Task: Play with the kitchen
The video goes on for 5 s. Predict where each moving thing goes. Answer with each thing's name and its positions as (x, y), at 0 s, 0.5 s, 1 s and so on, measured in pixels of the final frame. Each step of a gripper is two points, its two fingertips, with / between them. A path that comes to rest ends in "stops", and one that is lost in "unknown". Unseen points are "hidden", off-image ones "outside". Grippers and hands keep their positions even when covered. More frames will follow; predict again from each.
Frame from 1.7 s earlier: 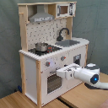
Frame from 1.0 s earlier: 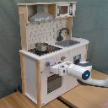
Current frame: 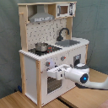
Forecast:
gripper: (48, 69)/(55, 66) (51, 70)/(58, 68) (53, 71)/(60, 70) (55, 72)/(61, 73) (56, 73)/(62, 75) (57, 72)/(63, 76) (59, 71)/(64, 76) (60, 71)/(64, 77) (61, 72)/(65, 78) (62, 71)/(64, 78) (62, 69)/(64, 78)

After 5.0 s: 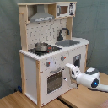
gripper: (62, 69)/(64, 78) (62, 67)/(62, 75) (59, 65)/(60, 74) (59, 67)/(61, 75) (60, 68)/(63, 75) (61, 68)/(64, 75) (62, 67)/(66, 73) (62, 66)/(67, 71) (62, 65)/(67, 69) (62, 65)/(68, 68) (62, 65)/(68, 67)

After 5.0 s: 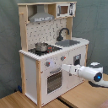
gripper: (62, 65)/(68, 67) (62, 66)/(68, 65) (62, 64)/(69, 63) (63, 63)/(70, 61) (61, 62)/(67, 60) (60, 59)/(66, 57) (59, 59)/(65, 57) (61, 59)/(67, 57) (63, 57)/(69, 55) (65, 52)/(71, 51) (67, 48)/(74, 47)

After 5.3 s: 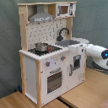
gripper: (69, 46)/(76, 44) (71, 41)/(78, 40) (73, 36)/(81, 35) (73, 32)/(80, 31) (71, 29)/(78, 27) (68, 25)/(75, 24) (65, 23)/(73, 22) (64, 21)/(71, 20) (63, 19)/(70, 18) (61, 18)/(67, 17) (58, 17)/(64, 16)

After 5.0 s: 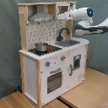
gripper: (58, 17)/(64, 16) (57, 15)/(63, 15) (54, 18)/(60, 17) (55, 21)/(61, 20) (56, 22)/(63, 22) (58, 22)/(65, 22) (59, 23)/(66, 23) (58, 26)/(65, 26) (58, 29)/(65, 29) (58, 31)/(66, 31) (59, 35)/(66, 35)

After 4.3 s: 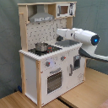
gripper: (58, 30)/(65, 30) (59, 34)/(66, 34) (59, 37)/(66, 38) (59, 37)/(66, 39) (58, 36)/(66, 40) (56, 37)/(63, 42) (53, 37)/(60, 43) (51, 36)/(58, 43) (49, 36)/(56, 43) (48, 36)/(55, 43) (47, 37)/(54, 45)

